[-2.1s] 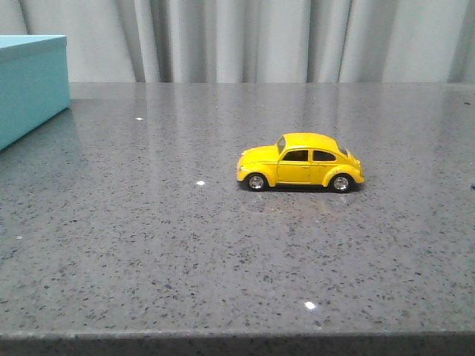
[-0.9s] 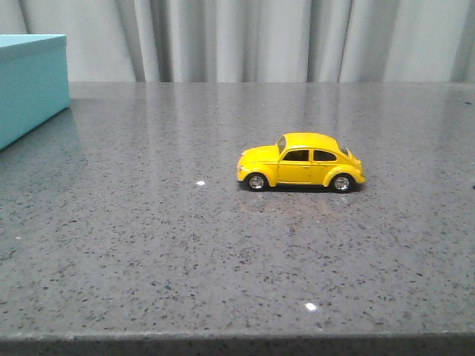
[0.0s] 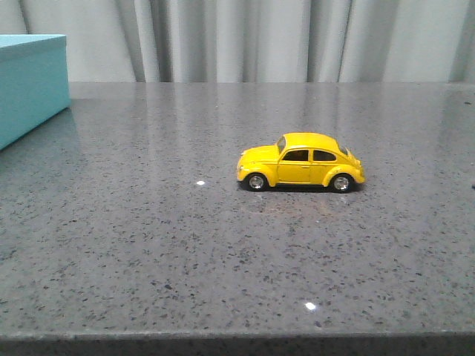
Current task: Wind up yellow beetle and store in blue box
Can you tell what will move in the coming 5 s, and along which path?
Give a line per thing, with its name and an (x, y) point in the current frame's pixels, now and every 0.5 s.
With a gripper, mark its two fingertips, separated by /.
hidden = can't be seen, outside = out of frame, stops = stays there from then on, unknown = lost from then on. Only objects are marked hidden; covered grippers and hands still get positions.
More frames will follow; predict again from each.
yellow toy beetle car: (301, 162) (301, 162) (301, 162) (301, 162) (300, 162) (295, 162) (290, 162) (317, 162) (344, 160) (372, 157) (350, 154)
robot's right gripper: outside outside outside (331, 35)/(383, 52) (270, 92)/(321, 106) (272, 121)/(321, 133) (259, 130)/(311, 143) (299, 134)/(354, 142) (391, 131)/(450, 131) (405, 77)/(464, 78) outside

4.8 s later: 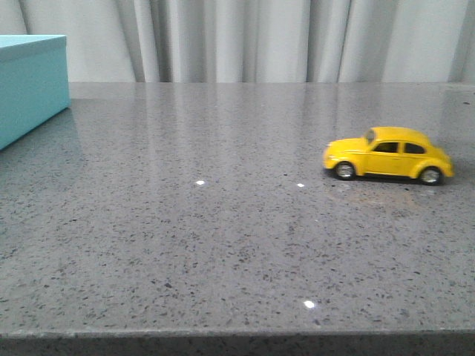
yellow toy beetle car: (388, 156) (292, 150) (215, 146) (215, 146) (215, 146) (214, 146) (211, 134) (202, 68) hidden hidden hidden
robot's left gripper: outside outside outside outside (209, 42)/(212, 69) (224, 117)/(224, 140) (219, 127)/(217, 146) (211, 79)/(214, 95) outside outside outside

